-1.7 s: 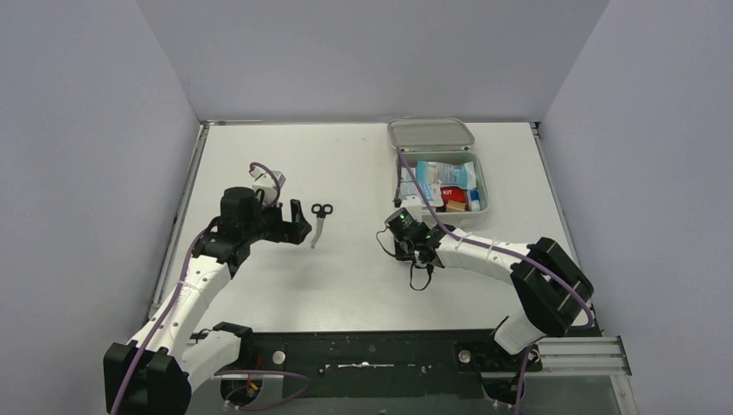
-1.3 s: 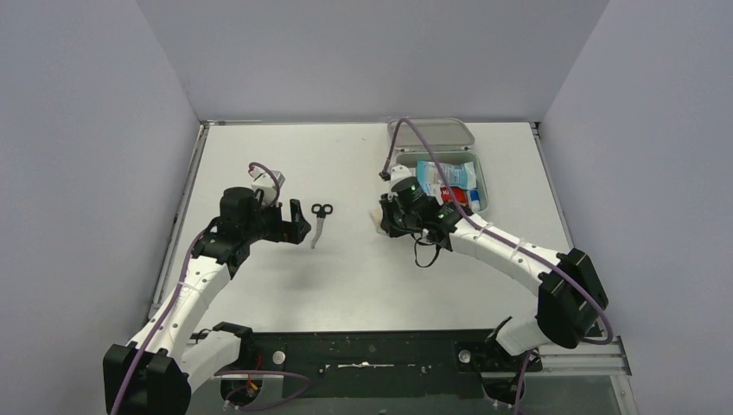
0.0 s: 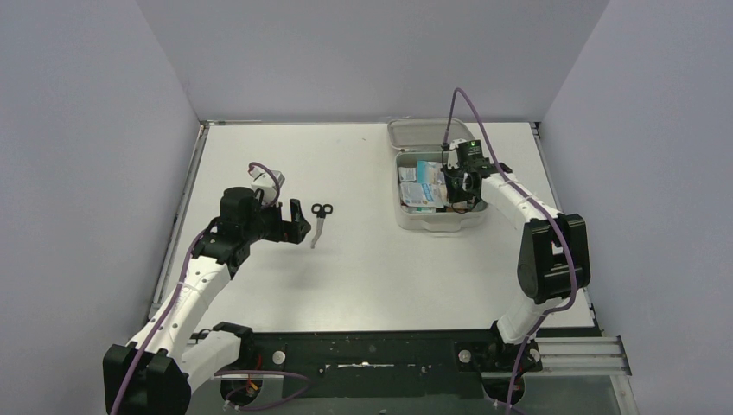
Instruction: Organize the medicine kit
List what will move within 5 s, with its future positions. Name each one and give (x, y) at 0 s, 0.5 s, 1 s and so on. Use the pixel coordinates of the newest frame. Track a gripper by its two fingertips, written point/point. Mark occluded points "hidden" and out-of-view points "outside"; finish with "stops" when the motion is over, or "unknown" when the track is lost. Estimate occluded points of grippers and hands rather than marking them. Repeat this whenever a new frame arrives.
black-handled scissors: (321, 222) (321, 222) (321, 222) (321, 222) (321, 222) (321, 222) (323, 231) (323, 258) stops
left gripper: (305, 238)/(308, 224) (304, 239)/(308, 224) (304, 240)/(307, 225) (308, 236)/(311, 222) (314, 230)/(317, 218) (320, 225)/(324, 215) (322, 234)/(325, 225) (320, 259)/(323, 251) (312, 256)/(316, 246) (302, 249)/(306, 237) (292, 243)/(296, 228)
right gripper: (452, 203)/(450, 194) (444, 198)/(444, 182) (436, 193)/(438, 169) (434, 195)/(434, 172) (433, 198)/(428, 180) (432, 200)/(423, 188) (420, 213)/(409, 203) (401, 228)/(389, 218) (386, 231)/(376, 222) (367, 234)/(359, 226) (349, 237)/(343, 231)

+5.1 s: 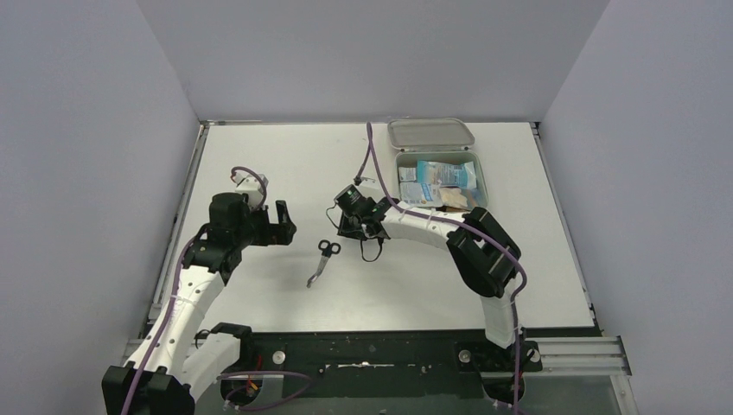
black-handled scissors: (324, 260) (324, 260) (322, 263) (320, 264) (320, 265) (330, 260) (344, 253) stops
left gripper: (290, 242)/(294, 226) (290, 243)/(294, 227) (290, 243)/(294, 227) (288, 242)/(293, 226) (287, 241)/(290, 225) (294, 244)/(299, 230) (306, 249)/(313, 238) (318, 248)/(326, 240) (326, 244)/(331, 239) (329, 259)/(333, 255) (331, 281)/(334, 277)
right gripper: (345, 237)/(339, 232) (341, 242)/(335, 236) (337, 248)/(332, 243) (334, 252)/(328, 248) (329, 255)/(324, 251) (342, 251)/(337, 247) (361, 245)/(356, 240) stops

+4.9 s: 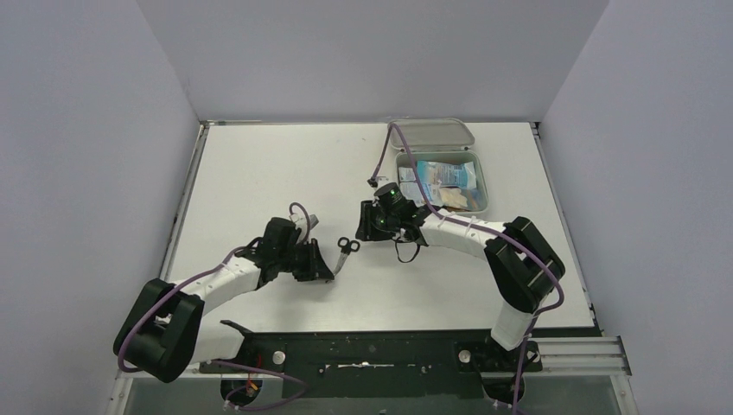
black-handled scissors: (342, 257) (342, 255) (343, 255) (344, 254) (344, 254) (343, 255) (342, 254) (354, 231) (389, 206) (423, 181) (436, 173)
left gripper: (331, 281)/(334, 276) (329, 283)/(332, 279) (328, 282)/(331, 278) (328, 282)/(331, 277) (328, 281)/(331, 277) (326, 281)/(330, 277) (325, 267)/(331, 261) (325, 239)/(336, 227) (320, 241)/(329, 228) (314, 243)/(323, 228) (312, 244)/(320, 227)
right gripper: (360, 241)/(355, 236) (356, 242)/(352, 237) (353, 233)/(348, 229) (352, 232)/(346, 228) (352, 240)/(346, 236) (351, 244)/(345, 240) (351, 241)/(346, 238) (365, 220)/(360, 217) (400, 197)/(396, 194) (435, 174)/(431, 171) (450, 163)/(446, 159)

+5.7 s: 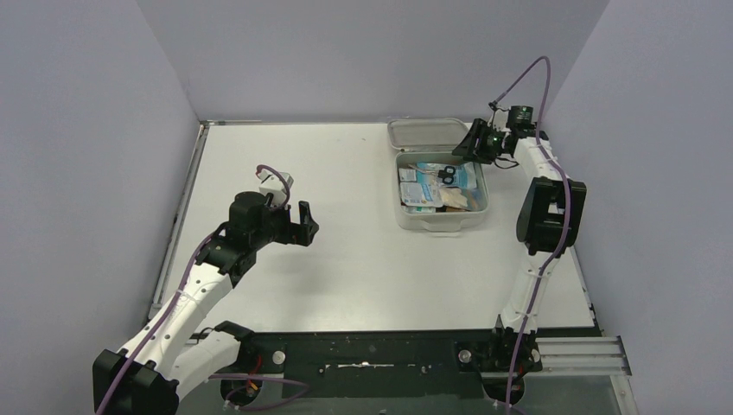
black-handled scissors: (438, 174) (437, 175) (436, 175) (436, 175) (436, 175) (436, 175) (436, 175) (435, 177) (425, 187) (399, 199) (390, 203)
grey medicine case with hinged lid: (439, 177) (439, 177) (439, 177) (439, 177) (439, 177) (439, 177) (439, 177) (437, 178) (425, 189) (398, 200) (389, 203)
beige soft packet: (452, 198) (452, 198) (452, 198) (452, 197) (452, 196) (452, 196) (452, 196) (450, 198) (435, 211) (408, 223) (399, 227)
left gripper: (310, 243)/(318, 226) (311, 244)/(319, 227) (312, 244)/(320, 228) (325, 231)/(334, 219) (339, 219)/(348, 210) (367, 201)/(374, 193) (390, 190)/(397, 183) (397, 192)/(402, 184) (380, 198)/(385, 190) (352, 210)/(356, 202) (344, 200)/(349, 189)
right gripper: (458, 157)/(451, 152) (456, 181)/(450, 177) (452, 203)/(447, 198) (452, 199)/(446, 195) (451, 196)/(446, 192) (451, 198)/(442, 194) (451, 202)/(440, 196) (453, 204)/(441, 198) (453, 202)/(442, 194) (447, 195)/(433, 184) (441, 189)/(424, 172)

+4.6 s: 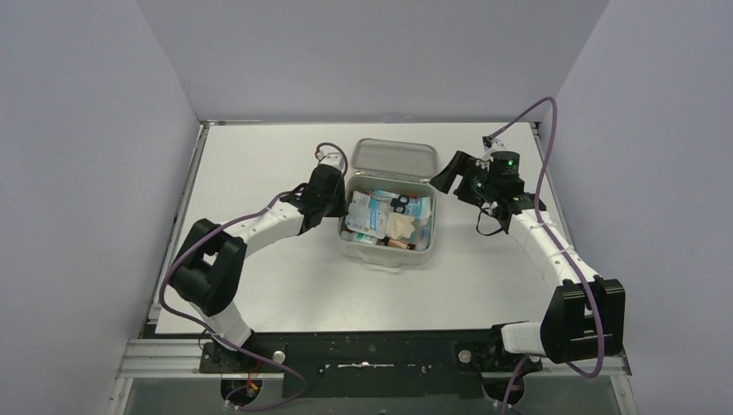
grey medicine case with hinged lid: (389, 203) (388, 203) (388, 203) (388, 203) (387, 197) (387, 189) (387, 182) (387, 183) (387, 191) (387, 210) (386, 219)
left gripper: (342, 214)/(347, 206) (345, 195)/(350, 183) (323, 212)/(332, 199) (327, 220)/(335, 213) (330, 229)/(334, 225) (332, 228)/(337, 224) (332, 226)/(337, 221) (332, 219)/(337, 215) (329, 211)/(334, 206) (320, 198)/(325, 193) (319, 199)/(325, 193)
right gripper: (444, 193)/(429, 181) (440, 188)/(422, 169) (435, 182)/(421, 162) (436, 174)/(417, 152) (434, 162)/(417, 145) (433, 156)/(417, 140) (431, 144)/(418, 133) (434, 136)/(422, 126) (435, 136)/(424, 126) (435, 150)/(426, 141) (433, 160)/(423, 152)

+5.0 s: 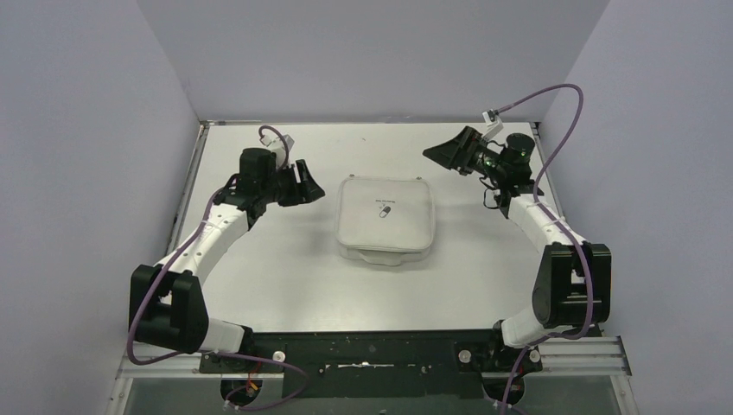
grey medicine case with hinged lid: (386, 220) (385, 220) (367, 222) (360, 222) (362, 222) (372, 218) (381, 213) (379, 215) (362, 226) (345, 228) (342, 226)
left gripper: (318, 199)/(325, 193) (336, 214)/(342, 209) (324, 222)/(330, 216) (319, 225)/(323, 220) (318, 224)/(322, 220) (325, 210)/(331, 205) (336, 187)/(342, 183) (326, 202)/(333, 197) (326, 215)/(332, 210) (330, 202)/(336, 196) (339, 183)/(345, 177)
right gripper: (433, 160)/(423, 152) (437, 209)/(424, 203) (411, 230)/(400, 225) (413, 228)/(402, 222) (426, 213)/(416, 205) (430, 200)/(421, 192) (440, 189)/(434, 182) (434, 203)/(427, 198) (415, 226)/(408, 221) (390, 253)/(383, 246) (390, 251)/(384, 240)

